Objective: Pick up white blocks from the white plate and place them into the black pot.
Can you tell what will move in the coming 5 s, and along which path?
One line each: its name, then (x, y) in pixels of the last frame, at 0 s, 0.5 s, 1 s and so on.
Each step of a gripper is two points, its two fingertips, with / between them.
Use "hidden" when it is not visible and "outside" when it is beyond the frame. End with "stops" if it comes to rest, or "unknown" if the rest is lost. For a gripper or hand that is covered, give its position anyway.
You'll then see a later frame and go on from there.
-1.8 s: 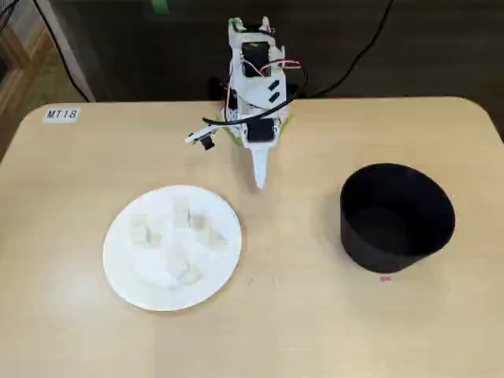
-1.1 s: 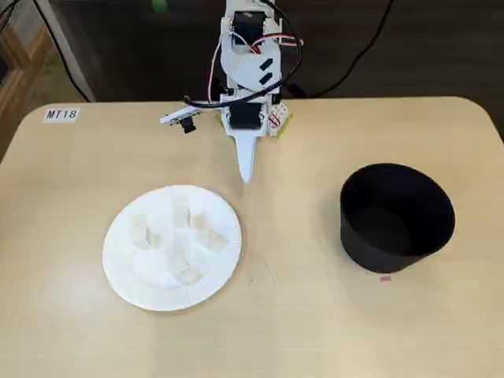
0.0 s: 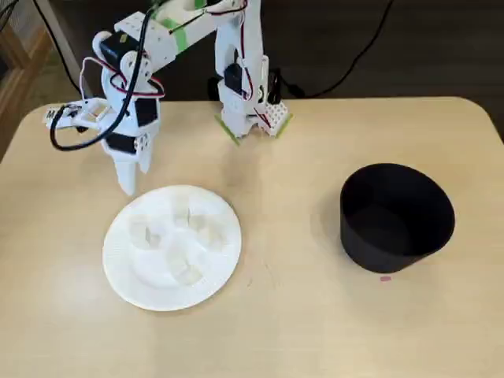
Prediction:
white block: (139, 231) (139, 231) (139, 232) (139, 234) (149, 222) (302, 189) (381, 207) (392, 234) stops
white robot gripper: (129, 195)/(145, 172) (136, 231)/(147, 209) (136, 237)/(146, 219) (136, 243)/(144, 228) (146, 232)/(155, 218) (310, 199)/(303, 185) (398, 203)/(380, 190) (355, 209)/(343, 198) (241, 213)/(242, 201) (189, 226)/(191, 210) (198, 243)/(192, 224)

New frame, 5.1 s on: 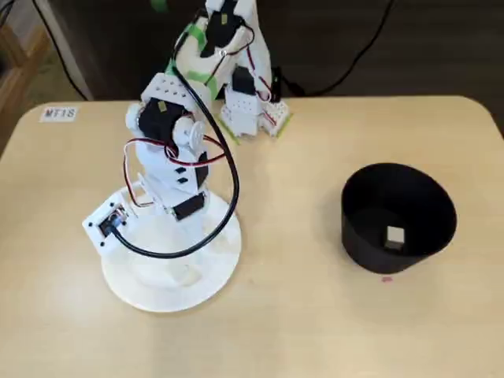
white block: (394, 237) (394, 237) (394, 237) (394, 237) (394, 237) (394, 237) (394, 237) (404, 237) stops
white block: (177, 265) (177, 265) hidden hidden hidden (369, 169) (388, 183) (376, 223) (373, 230) stops
white robot gripper: (200, 246)/(193, 227) (198, 278)/(188, 250) (190, 281)/(180, 254) (181, 281)/(175, 258) (245, 247)/(238, 229) (356, 192)/(344, 177) (400, 194)/(384, 184) (388, 203)/(370, 193) (249, 182)/(248, 174) (219, 199)/(217, 187) (223, 227)/(215, 210)

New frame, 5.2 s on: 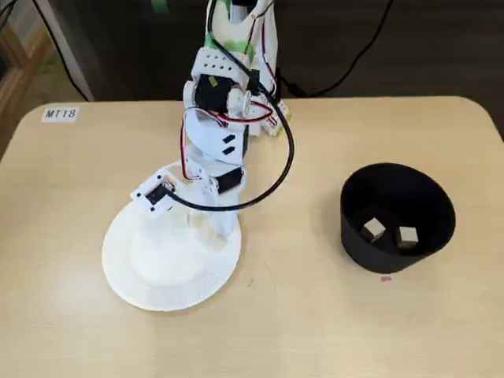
white block: (207, 235) (207, 235) (207, 235) (207, 235) (209, 247) (283, 222) (383, 188) (393, 232) (385, 242) stops
white robot gripper: (224, 239)/(214, 220) (219, 240)/(208, 221) (218, 244)/(205, 226) (215, 242)/(204, 228) (215, 255)/(205, 239) (293, 231)/(280, 215) (399, 188)/(381, 176) (416, 201)/(394, 190) (333, 184)/(325, 173) (228, 178)/(227, 167) (196, 206)/(195, 190)

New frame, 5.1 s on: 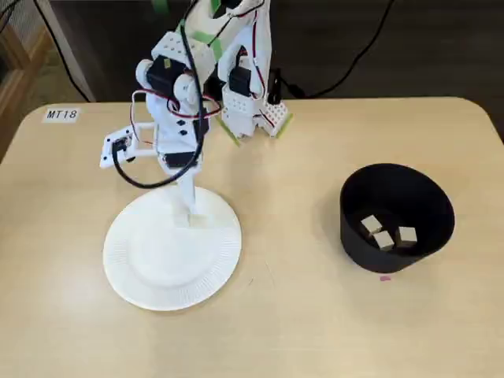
white block: (383, 242) (383, 242) (383, 242) (383, 242) (383, 242) (380, 241) (367, 240) stops
white block: (182, 215) (182, 215) (176, 218) (196, 214) (342, 172) (404, 179) (389, 206) (387, 218) stops
white robot gripper: (191, 212)/(190, 195) (183, 219)/(185, 201) (169, 226)/(178, 211) (187, 224)/(196, 208) (337, 183)/(333, 171) (416, 176)/(396, 180) (400, 184)/(388, 188) (301, 126)/(297, 124) (256, 134)/(256, 130) (261, 184)/(261, 180) (262, 185)/(262, 180)

